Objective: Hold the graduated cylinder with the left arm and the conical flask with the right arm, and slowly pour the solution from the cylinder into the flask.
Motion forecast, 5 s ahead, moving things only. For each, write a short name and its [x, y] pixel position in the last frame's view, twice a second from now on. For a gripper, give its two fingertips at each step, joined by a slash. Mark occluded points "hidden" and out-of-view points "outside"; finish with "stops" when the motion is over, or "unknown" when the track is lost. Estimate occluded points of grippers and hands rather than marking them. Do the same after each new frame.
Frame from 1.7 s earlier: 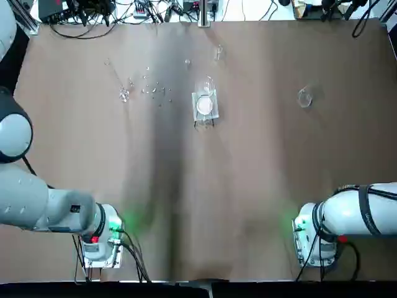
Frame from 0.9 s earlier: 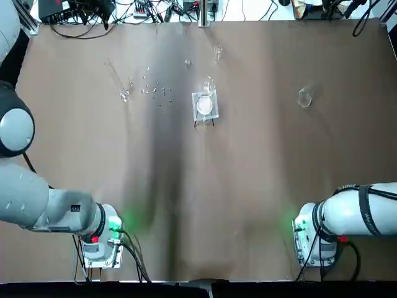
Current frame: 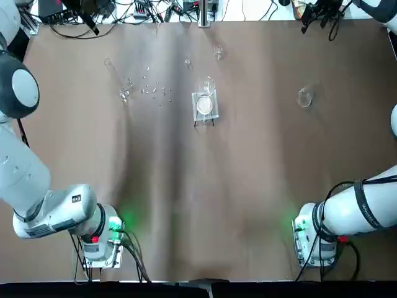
left gripper: [98, 34]/[93, 25] [100, 42]/[96, 42] [103, 51]/[99, 59] [105, 59]/[101, 76] [107, 66]/[104, 81] [114, 70]/[110, 87] [118, 73]/[113, 88] [120, 73]/[115, 87] [121, 74]/[118, 86] [121, 76]/[118, 84] [126, 71]/[124, 78]
right gripper: [303, 32]/[323, 27] [315, 30]/[328, 32] [327, 27]/[333, 36] [338, 25]/[339, 41] [339, 37]/[345, 54] [325, 56]/[333, 74] [320, 64]/[327, 83] [319, 67]/[324, 86] [318, 70]/[322, 90] [315, 74]/[319, 92] [313, 75]/[317, 94]

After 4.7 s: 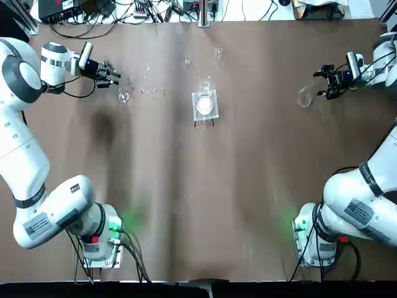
clear glass graduated cylinder: [116, 80] [125, 70] [134, 60] [145, 53] [161, 54] [174, 60] [176, 65] [178, 70] stops
left gripper: [120, 76]/[118, 83] [131, 67]/[129, 74] [142, 57]/[139, 64] [155, 51]/[152, 59] [171, 54]/[167, 62] [181, 61]/[178, 69] [183, 66]/[179, 73] [184, 70]/[181, 78] stops

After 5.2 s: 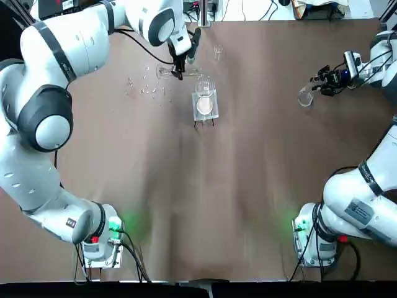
clear glass conical flask: [308, 93] [309, 88] [309, 82] [312, 73] [311, 67] [307, 63] [303, 60] [302, 57] [298, 55] stops
right gripper: [311, 80]/[313, 89] [310, 75]/[313, 84] [310, 69]/[313, 78] [311, 60]/[314, 68] [309, 53]/[312, 62] [305, 49]/[308, 58] [301, 45]/[304, 54] [298, 42]/[302, 51] [294, 39]/[298, 48] [292, 37]/[295, 46] [291, 37]/[294, 46]

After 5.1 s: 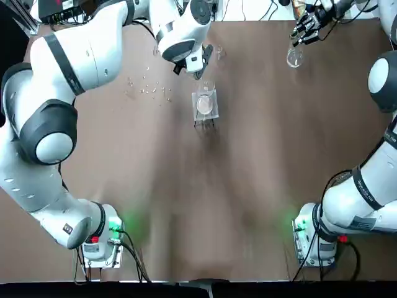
clear glass graduated cylinder: [178, 66] [178, 66] [178, 65] [176, 61] [172, 51] [159, 40] [144, 52] [130, 64] [128, 70] [128, 73] [128, 76]
clear glass conical flask: [295, 53] [295, 50] [294, 48] [292, 48] [290, 48] [287, 50] [267, 58] [247, 66] [243, 67] [240, 69] [236, 72]
left gripper: [182, 67]/[178, 74] [183, 68]/[178, 75] [183, 66]/[180, 74] [181, 60]/[180, 68] [178, 50]/[178, 58] [163, 40]/[161, 48] [149, 50]/[146, 57] [135, 61]/[133, 68] [133, 67]/[131, 74] [133, 69]/[130, 77] [133, 72]/[131, 79]
right gripper: [290, 37]/[294, 46] [289, 32]/[293, 42] [288, 31]/[291, 40] [285, 30]/[288, 40] [283, 30]/[287, 39] [278, 31]/[281, 40] [257, 40]/[259, 49] [236, 50]/[237, 58] [232, 51]/[233, 60] [228, 54]/[229, 63] [224, 59]/[225, 69]

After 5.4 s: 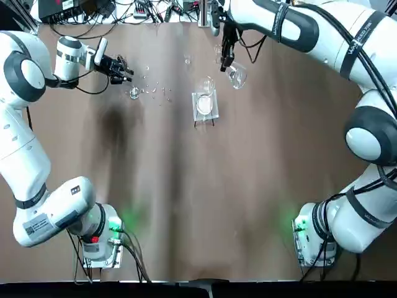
clear glass conical flask: [234, 74] [234, 75] [233, 76] [230, 75] [227, 73] [226, 71] [226, 69] [226, 67] [226, 64] stops
left gripper: [133, 73]/[131, 81] [129, 67]/[124, 83] [112, 46]/[106, 66] [121, 29]/[115, 48] [136, 26]/[132, 44] [143, 32]/[142, 44] [140, 26]/[139, 37] [130, 16]/[128, 28] [118, 14]/[116, 23] [115, 14]/[107, 20] [103, 15]/[85, 16]
right gripper: [222, 62]/[223, 71] [221, 66]/[222, 75] [220, 67]/[221, 77] [217, 70]/[217, 79] [214, 70]/[214, 80] stops

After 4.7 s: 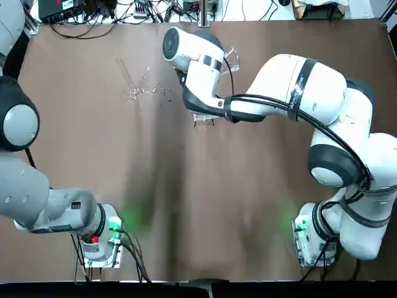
clear glass conical flask: [226, 63] [226, 62] [226, 61] [226, 60] [226, 59] [226, 60] [226, 63] [230, 58] [238, 51] [256, 46] [274, 42]
left gripper: [113, 16]/[99, 18] [94, 14]/[73, 15] stops
right gripper: [213, 68]/[213, 77] [213, 68]/[214, 77] [213, 68]/[214, 77] [213, 67]/[214, 76] [213, 66]/[214, 76] [213, 65]/[214, 75] [213, 66]/[214, 75] [218, 58]/[218, 67] [226, 47]/[227, 56] [245, 39]/[247, 48] [265, 31]/[267, 40]

